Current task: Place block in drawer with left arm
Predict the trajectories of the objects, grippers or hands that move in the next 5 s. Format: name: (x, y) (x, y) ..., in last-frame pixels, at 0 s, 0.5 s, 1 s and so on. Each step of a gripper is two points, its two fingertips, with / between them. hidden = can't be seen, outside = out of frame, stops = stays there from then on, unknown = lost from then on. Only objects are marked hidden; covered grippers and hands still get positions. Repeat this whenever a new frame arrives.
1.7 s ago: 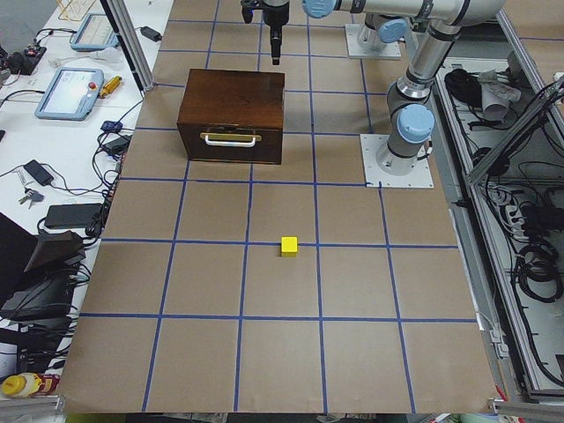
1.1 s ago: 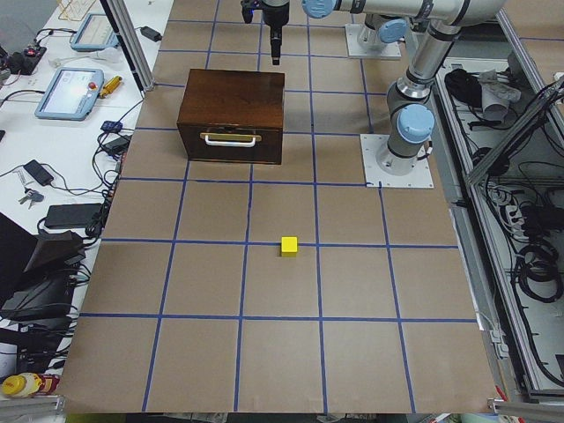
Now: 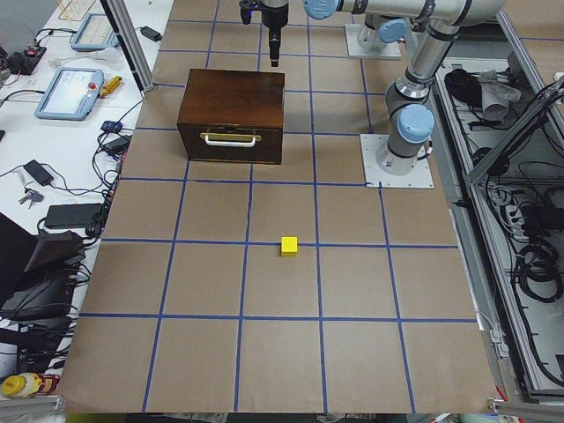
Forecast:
robot's left gripper: (276, 73)/(278, 55) (278, 84)/(280, 66) (280, 100)/(282, 80) (291, 135)/(289, 113) (276, 167)/(274, 143) (244, 185)/(243, 159) (225, 182)/(226, 155) (227, 171)/(228, 145) (229, 166)/(232, 140) stops

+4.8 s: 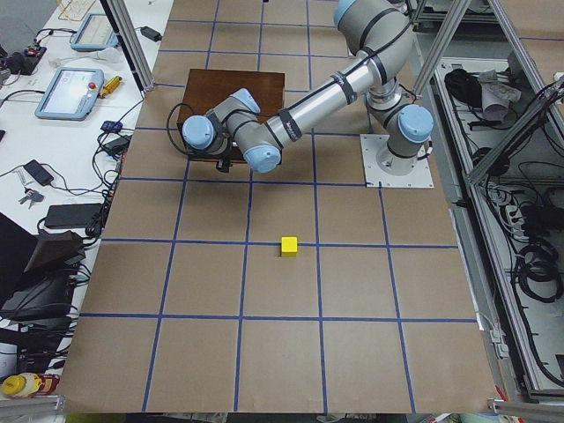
wooden drawer with white handle: (231, 132) (231, 135) (230, 137) (230, 141) (230, 146) (229, 151) stops
robot's left gripper: (231, 164)/(234, 140) (231, 167)/(234, 142) (231, 169)/(234, 145) (232, 180)/(234, 155) (235, 194)/(236, 168) (238, 203)/(238, 177) (239, 204)/(239, 177) (239, 199)/(240, 172) (250, 178)/(251, 151) (271, 147)/(271, 119) (275, 113)/(273, 88)

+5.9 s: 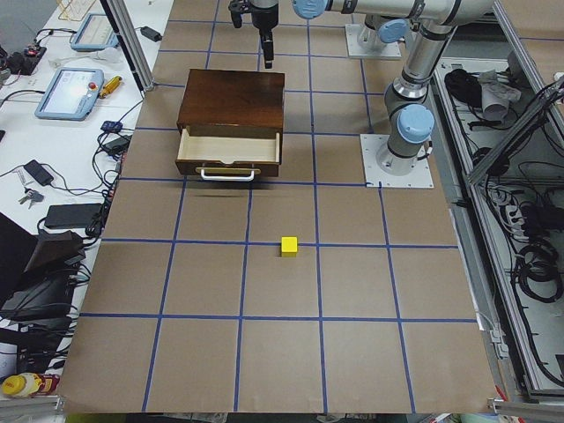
robot's left gripper: (268, 68)/(265, 51) (266, 67)/(264, 50) (264, 76)/(262, 58) (268, 108)/(267, 86) (277, 153)/(283, 128) (282, 187)/(299, 163) (283, 211)/(309, 196) (282, 225)/(310, 221) (279, 233)/(306, 234) (279, 240)/(305, 241) (280, 246)/(306, 247)

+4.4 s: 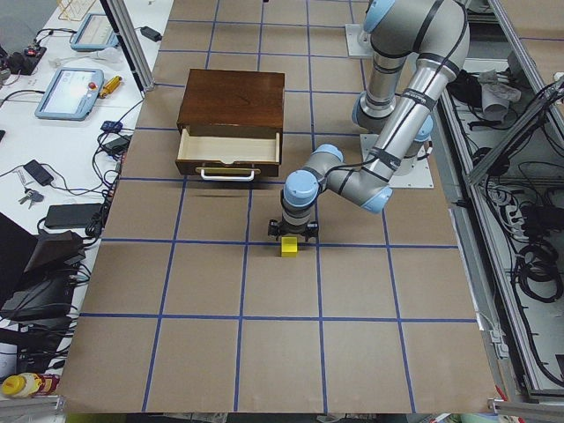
yellow block: (289, 247) (289, 247) (289, 247) (290, 247) (292, 247) (292, 248) (291, 249) (288, 244) (275, 221) (262, 198) (250, 172)
robot's left gripper: (278, 238)/(305, 240) (280, 245)/(306, 246) (279, 248)/(305, 249) (280, 249)/(305, 250) (285, 250)/(300, 251) (285, 251)/(299, 251) (284, 251)/(299, 251) (282, 251)/(297, 252) (273, 240)/(289, 240) (259, 215)/(276, 215) (237, 169)/(254, 170)

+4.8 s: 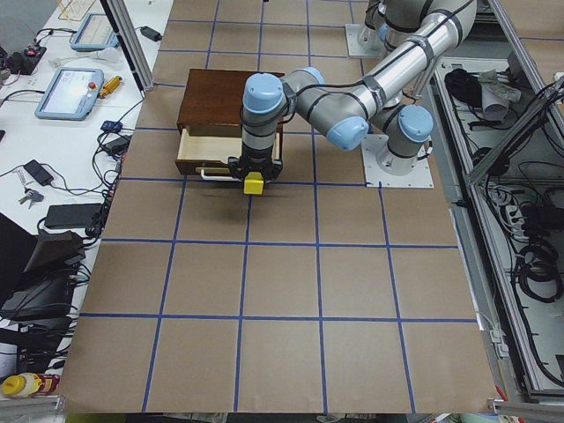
yellow block: (254, 183) (243, 155) (235, 140) (234, 151) stops
robot's left gripper: (245, 188)/(263, 188) (229, 145)/(245, 146) (228, 143)/(243, 143) (228, 154)/(243, 154) (225, 151)/(246, 151) (233, 131)/(257, 130) (258, 107)/(284, 101) (269, 89)/(293, 78) (276, 75)/(292, 59) (285, 66)/(290, 49) (277, 63)/(280, 46)

